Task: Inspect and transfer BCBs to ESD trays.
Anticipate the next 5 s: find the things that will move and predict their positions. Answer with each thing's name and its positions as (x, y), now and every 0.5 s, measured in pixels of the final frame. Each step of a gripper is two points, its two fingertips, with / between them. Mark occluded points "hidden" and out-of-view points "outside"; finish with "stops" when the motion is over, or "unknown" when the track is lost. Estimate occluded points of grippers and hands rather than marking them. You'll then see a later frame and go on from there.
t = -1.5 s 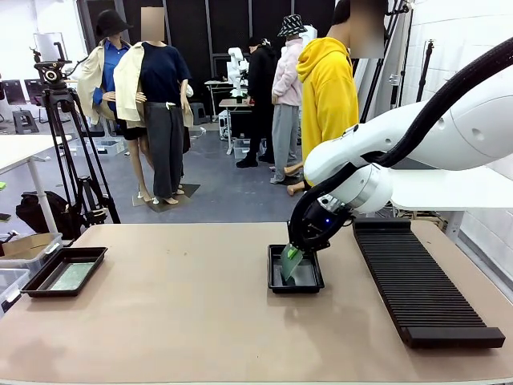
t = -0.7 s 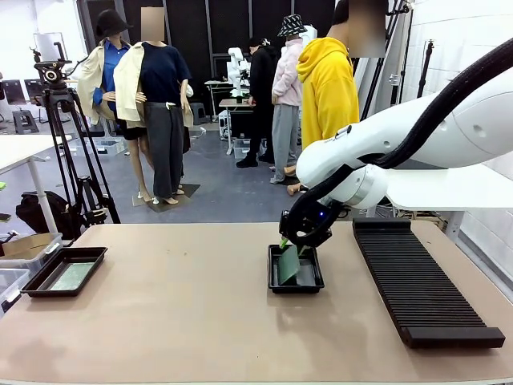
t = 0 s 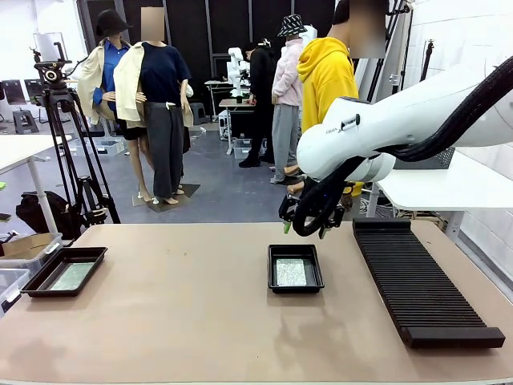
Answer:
robot's left gripper: (3, 189)/(9, 218) (3, 189)/(9, 218) (3, 189)/(9, 218) (1, 193)/(8, 222) (1, 201)/(12, 233) (27, 198)/(31, 229) (77, 204)/(74, 233) (121, 203)/(110, 230) (157, 218)/(140, 243) (146, 211)/(130, 236) (152, 209)/(136, 235)
robot's right gripper: (319, 237)/(287, 231) (320, 236)/(288, 231) (320, 236)/(288, 231) (322, 234)/(289, 229) (340, 215)/(308, 206) (353, 212)/(324, 198) (364, 205)/(340, 184) (378, 199)/(359, 173) (383, 200)/(365, 174) stops

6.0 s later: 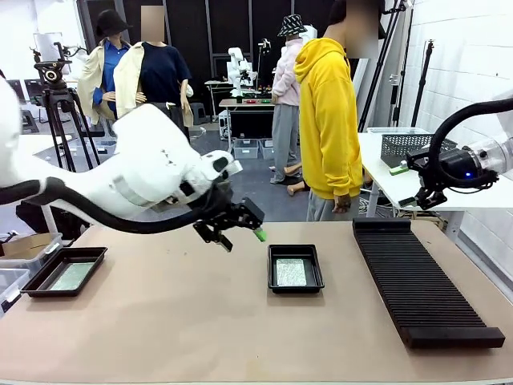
green circuit board: (291, 272) (291, 272) (291, 272) (291, 272) (291, 272) (291, 272) (291, 272) (292, 274) (292, 275) (278, 271) (254, 265)
black plastic tray: (295, 269) (295, 269) (295, 269) (295, 269) (295, 269) (295, 269) (295, 269) (297, 270) (297, 271) (281, 267) (256, 261)
robot's left gripper: (263, 239)/(231, 248) (279, 250)/(245, 257) (296, 265)/(263, 271) (293, 265)/(260, 268) (292, 261)/(261, 265) (286, 260)/(265, 263) (274, 265)/(268, 266) (276, 266)/(275, 267) (275, 267)/(274, 268) (270, 264)/(269, 264) (238, 259)/(237, 259)
robot's right gripper: (399, 204)/(390, 175) (405, 212)/(400, 184) (408, 210)/(405, 183) stops

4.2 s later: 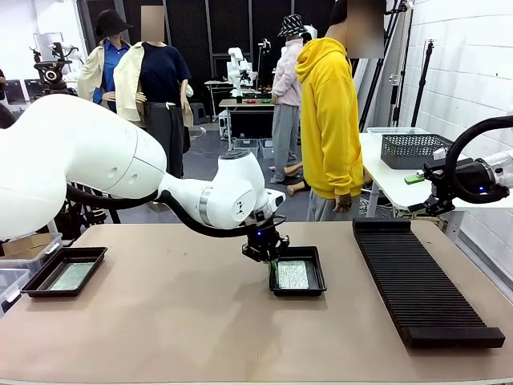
green circuit board: (293, 275) (269, 268) (245, 265) (223, 268) (201, 270) (180, 267) (160, 270) (148, 273) (140, 274) stops
black plastic tray: (297, 271) (271, 264) (247, 261) (223, 264) (198, 267) (175, 263) (155, 266) (141, 269) (132, 269) stops
robot's left gripper: (276, 267)/(274, 268) (256, 258)/(255, 259) (232, 259)/(231, 259) (206, 257)/(205, 257) (183, 262)/(182, 263) (159, 258)/(158, 258) (138, 263)/(137, 263) (124, 266)/(123, 266) (116, 266)/(115, 266) (115, 266)/(112, 266) (124, 261)/(106, 262)

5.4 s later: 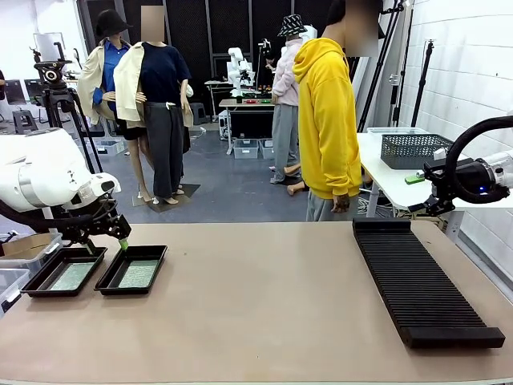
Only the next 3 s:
robot's left gripper: (123, 249)/(95, 252) (124, 249)/(94, 252) (124, 249)/(94, 252) (124, 248)/(94, 252) (104, 231)/(74, 240) (78, 201)/(60, 225) (62, 186)/(57, 216)

